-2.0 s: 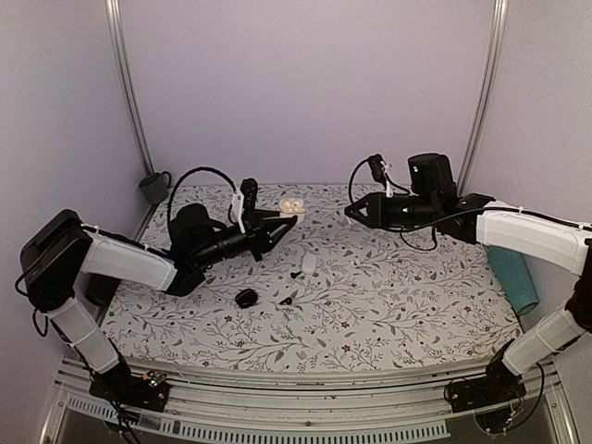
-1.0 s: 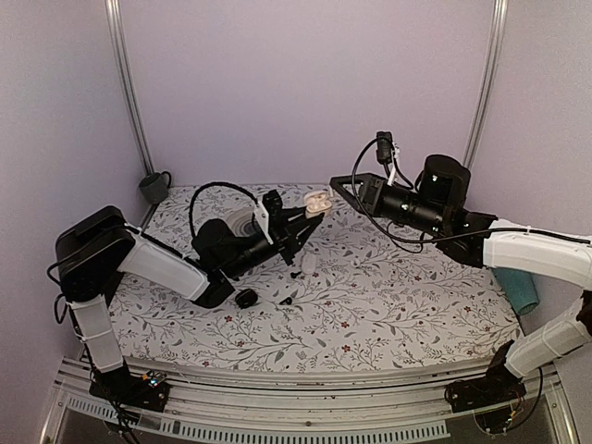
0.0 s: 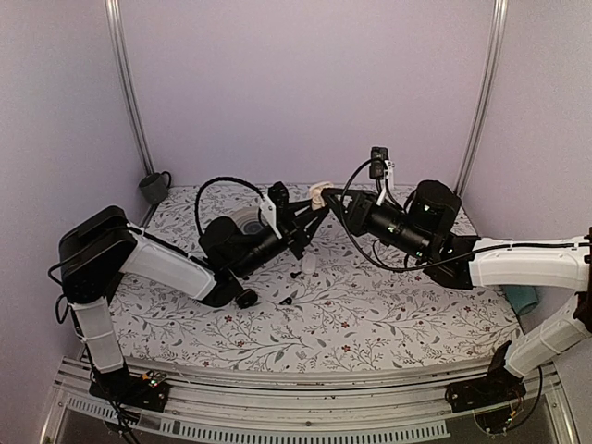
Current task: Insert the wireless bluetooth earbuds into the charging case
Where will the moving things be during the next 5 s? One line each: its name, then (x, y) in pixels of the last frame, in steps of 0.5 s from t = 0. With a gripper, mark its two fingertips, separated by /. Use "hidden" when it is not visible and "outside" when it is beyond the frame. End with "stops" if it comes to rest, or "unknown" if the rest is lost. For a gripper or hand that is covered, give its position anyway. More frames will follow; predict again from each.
white charging case: (321, 195) (325, 201) (327, 206) (328, 209) (330, 213) (331, 216) (330, 216) (327, 213) (326, 213) stops
robot's left gripper: (321, 202)/(327, 209) (326, 208)/(332, 214) (328, 212)/(334, 219) (330, 216)/(335, 224) (332, 222)/(336, 230) (332, 222)/(336, 229) (331, 221)/(335, 228) (330, 219)/(334, 227) (329, 224)/(333, 231) (327, 223)/(331, 230) (325, 220)/(329, 227)
robot's right gripper: (323, 193)/(327, 192) (325, 188)/(329, 188) (326, 198)/(330, 197) (325, 199)/(328, 198) (325, 204)/(329, 203) (328, 202)/(331, 201) (329, 204)/(332, 203) (328, 207)/(332, 205) (325, 209)/(329, 207) stops

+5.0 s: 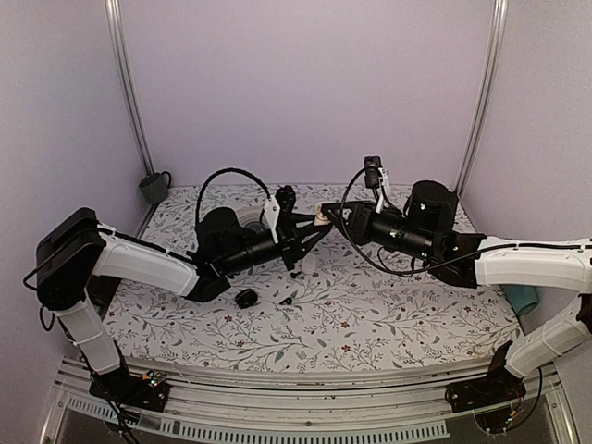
white charging case: (323, 215) (320, 216) (318, 216) (316, 216) (316, 213) (316, 214) (304, 218) (290, 222) (285, 221) stops
white earbud: hidden hidden hidden hidden (320, 215) (321, 215) (309, 220) (295, 224) (290, 224) stops
robot's left gripper: (325, 220)/(329, 227) (321, 221)/(326, 227) (318, 220)/(323, 227) (317, 222)/(322, 229) (316, 217)/(320, 224) (316, 220)/(319, 227) (298, 226)/(301, 234) (286, 228)/(289, 236) (280, 229)/(284, 237) stops
robot's right gripper: (324, 209)/(328, 208) (320, 210)/(325, 210) (318, 210)/(325, 211) (318, 210)/(329, 212) (325, 209)/(335, 211) (336, 209)/(344, 210) (383, 217)/(396, 222) (390, 252)/(403, 257) (386, 263)/(398, 268) (376, 268)/(387, 273) (375, 274)/(386, 279)

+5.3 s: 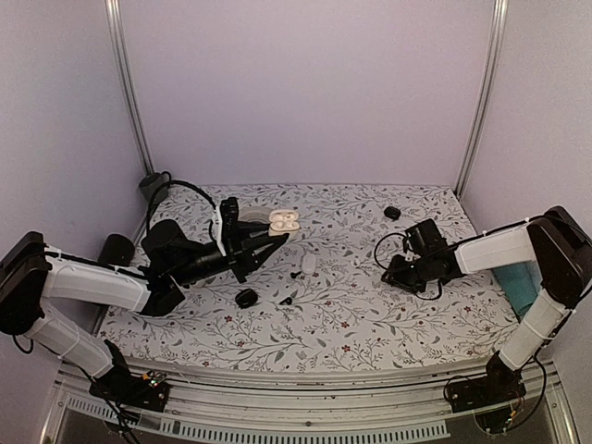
robot's right gripper: (384, 277)/(395, 282) (392, 274)/(403, 278) (392, 264)/(400, 267) (391, 266)/(398, 268) (389, 269)/(396, 270) (390, 267)/(397, 267) (389, 266)/(397, 267) (389, 273)/(397, 273) (386, 270)/(394, 270) (385, 272)/(392, 271) (381, 271)/(386, 271)

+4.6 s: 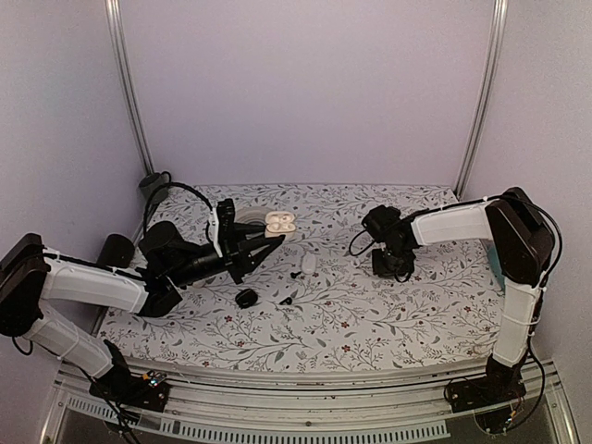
robot's right gripper: (385, 272)/(392, 271) (380, 272)/(384, 272) (362, 280)/(370, 279) (363, 278)/(377, 277) (354, 290)/(366, 294) (355, 262)/(366, 267) (364, 274)/(376, 277) (358, 286)/(370, 288) (360, 289)/(372, 292) stops

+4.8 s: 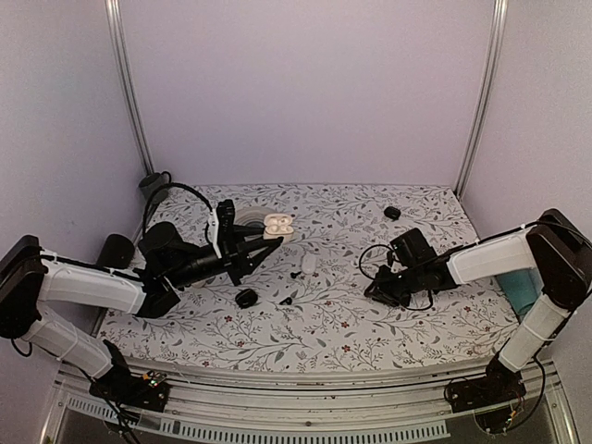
white charging case: (278, 227) (278, 227) (278, 227) (278, 227) (278, 227) (278, 227) (280, 229) (289, 239) (302, 253) (300, 261) (287, 250)
white earbud: (284, 229) (284, 229) (284, 229) (284, 229) (284, 229) (284, 229) (286, 232) (294, 242) (306, 255) (305, 263) (292, 252)
robot's left gripper: (274, 232)/(278, 240) (274, 232)/(278, 240) (274, 232)/(278, 240) (274, 232)/(278, 240) (274, 232)/(278, 240) (274, 232)/(278, 240) (275, 233)/(278, 241) (282, 242)/(285, 249) (296, 256)/(297, 263) (299, 262)/(299, 268) (282, 252)/(284, 257)
robot's right gripper: (365, 293)/(372, 297) (360, 291)/(367, 295) (359, 293)/(366, 296) (356, 290)/(364, 292) (357, 290)/(365, 292) (356, 290)/(363, 291) (359, 289)/(363, 290) (362, 275)/(366, 275) (349, 253)/(353, 252) (347, 256)/(351, 253) (347, 289)/(358, 290)

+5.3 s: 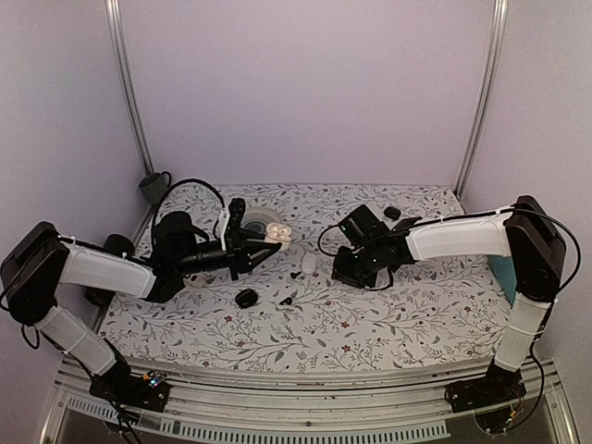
white charging case: (278, 236) (274, 229) (273, 226) (273, 226) (273, 226) (277, 232) (284, 240) (296, 249) (305, 258) stops
white earbud: (283, 238) (280, 230) (279, 227) (278, 227) (278, 227) (283, 233) (289, 242) (301, 251) (310, 259) stops
robot's left gripper: (274, 241)/(276, 247) (270, 234)/(273, 240) (269, 231)/(272, 237) (269, 231)/(272, 237) (269, 231)/(271, 237) (269, 232)/(271, 238) (282, 247)/(284, 252) (293, 251)/(294, 256) (299, 261)/(299, 265) stops
robot's right gripper: (334, 276)/(343, 280) (336, 282)/(345, 287) (336, 287)/(345, 292) (336, 290)/(344, 294) (336, 289)/(340, 291) (335, 287)/(340, 288) (344, 275)/(348, 275) (344, 254)/(348, 253) (333, 256)/(338, 255) (324, 254)/(328, 252) (317, 256)/(321, 254)

